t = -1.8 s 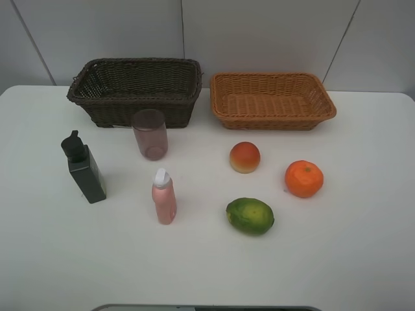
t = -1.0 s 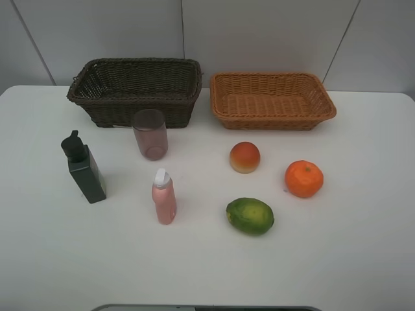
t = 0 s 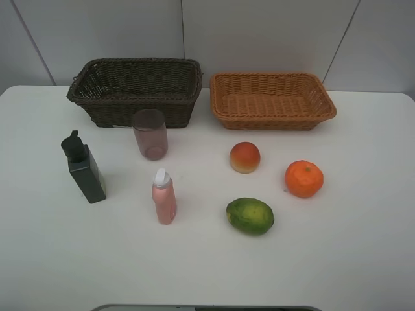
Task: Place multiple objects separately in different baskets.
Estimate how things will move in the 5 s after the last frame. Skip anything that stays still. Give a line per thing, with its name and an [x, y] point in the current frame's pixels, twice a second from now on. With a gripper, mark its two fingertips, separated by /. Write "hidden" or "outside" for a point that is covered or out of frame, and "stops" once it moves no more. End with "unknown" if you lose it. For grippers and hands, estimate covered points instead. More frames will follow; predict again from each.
orange: [304, 179] [304, 179] [304, 179] [304, 179] [304, 179] [304, 179] [304, 179] [304, 179] [308, 153] [305, 91] [288, 87]
right gripper: outside outside outside [315, 153]/[365, 158] [283, 170]/[328, 175] [280, 182]/[324, 187] [281, 184]/[321, 187] [281, 184]/[321, 187] [285, 162]/[325, 160] [282, 101]/[323, 91] [268, 94]/[303, 87]

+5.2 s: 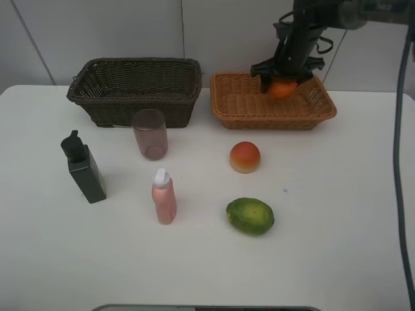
orange: [282, 86] [276, 97] [272, 92] [269, 92] hidden hidden hidden hidden hidden hidden hidden
right gripper: [263, 92]/[297, 86] [259, 101]/[290, 96] [255, 94]/[292, 90] [254, 93]/[296, 86] [245, 119]/[290, 111] [231, 139]/[277, 137] [223, 151]/[268, 152] [221, 159]/[265, 160] [221, 162]/[263, 164] [227, 163]/[262, 165] [233, 162]/[264, 162]

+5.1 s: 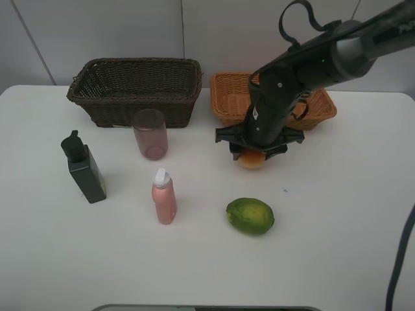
red-yellow peach: [252, 154] [267, 122] [282, 94] [288, 97] [292, 100] [291, 103] [287, 106] hidden hidden hidden [287, 106]
right gripper: [235, 160]/[266, 159] [250, 131]/[282, 124] [265, 102]/[297, 95] [272, 103]/[302, 98] [276, 105]/[308, 100] [268, 104]/[306, 93] [263, 123]/[293, 110] [261, 168]/[280, 152] [256, 201]/[272, 175] [250, 234]/[265, 197] [248, 253]/[260, 211]

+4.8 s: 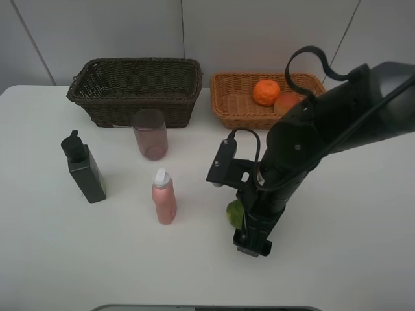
green mango: [250, 216] [249, 217] [249, 218] [249, 213] [246, 173] [255, 105] [259, 80] [255, 89] [245, 96] [237, 100] [239, 100]
right gripper: [247, 253]/[261, 211] [249, 252]/[260, 212] [249, 252]/[259, 213] [247, 246]/[259, 208] [237, 194]/[256, 165] [240, 117]/[269, 99] [243, 87]/[274, 76] [240, 94]/[268, 85] [233, 98]/[266, 90] [257, 94]/[293, 88] [340, 84]/[367, 84]

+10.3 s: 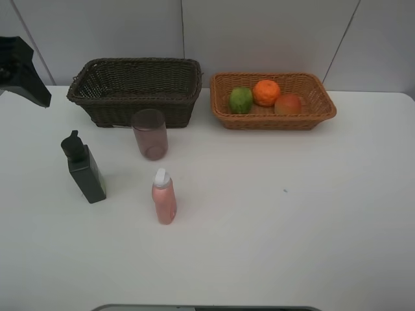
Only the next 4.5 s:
dark green pump bottle: [85, 169] [85, 169] [85, 169] [85, 169] [86, 168] [88, 164] [89, 162] [91, 161] [88, 164] [71, 98]
left gripper: [0, 110]/[48, 106] [2, 139]/[62, 134] [24, 148]/[80, 142] [47, 158]/[99, 150] [62, 166]/[110, 157] [69, 172]/[115, 162] [78, 169]/[108, 162] [81, 167]/[106, 162] [77, 170]/[103, 165] [58, 100]/[87, 99]

